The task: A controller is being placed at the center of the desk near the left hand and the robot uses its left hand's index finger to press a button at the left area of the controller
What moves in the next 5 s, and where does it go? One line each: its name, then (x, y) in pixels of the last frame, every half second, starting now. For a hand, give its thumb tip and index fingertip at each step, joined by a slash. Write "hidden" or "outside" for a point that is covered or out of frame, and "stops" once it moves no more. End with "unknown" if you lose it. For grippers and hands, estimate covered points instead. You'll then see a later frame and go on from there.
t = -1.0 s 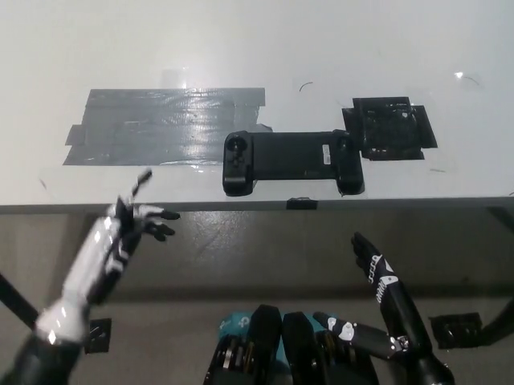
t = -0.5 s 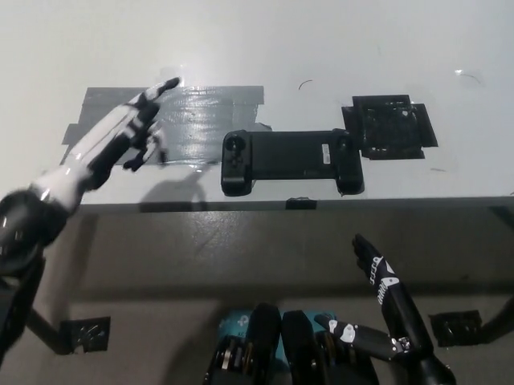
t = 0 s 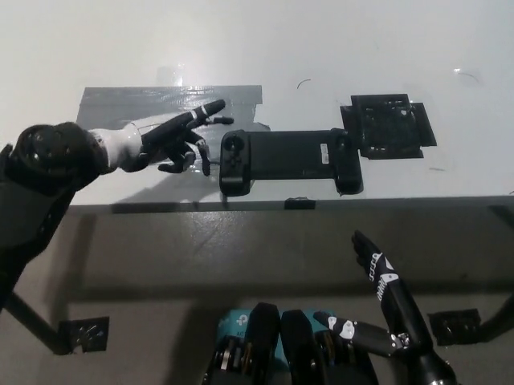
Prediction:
left robot hand: (223, 103)/(232, 121) (233, 95)/(235, 131) (225, 104)/(225, 144) (232, 115)/(230, 152) (236, 115)/(234, 153) (230, 120)/(230, 158) (231, 127)/(228, 161) (234, 121)/(231, 156) (240, 100)/(241, 140) (249, 115)/(244, 152) (248, 118)/(242, 158)
right robot hand: (315, 315)/(357, 232) (312, 284)/(353, 198) (310, 282)/(350, 196) (310, 283)/(349, 195) (312, 282)/(350, 195) (313, 282)/(351, 196) (315, 284)/(352, 200) (315, 283)/(351, 199) (315, 278)/(348, 197) (315, 278)/(348, 197) (316, 273)/(347, 195)

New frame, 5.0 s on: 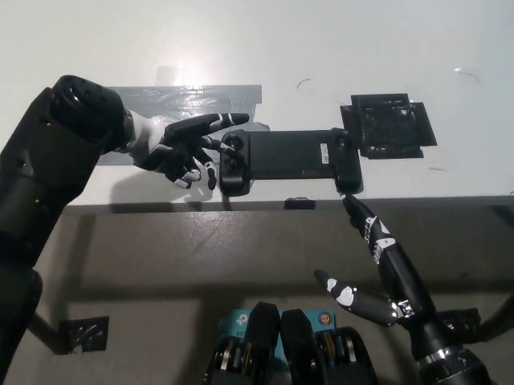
left robot hand: (248, 118)/(242, 158) (237, 113)/(230, 152) (233, 112)/(226, 151) (233, 113)/(227, 152) (234, 115)/(229, 155) (235, 115)/(231, 156) (239, 117)/(233, 156) (246, 132)/(235, 156) (249, 136)/(235, 157) (230, 101)/(239, 128) (215, 165)/(235, 176)
right robot hand: (316, 273)/(347, 195) (316, 267)/(345, 190) (316, 265)/(344, 188) (315, 262)/(342, 185) (315, 261)/(341, 184) (315, 259)/(341, 181) (314, 255)/(341, 180) (313, 249)/(338, 177) (314, 245)/(337, 176) (315, 245)/(336, 180) (314, 257)/(336, 189)

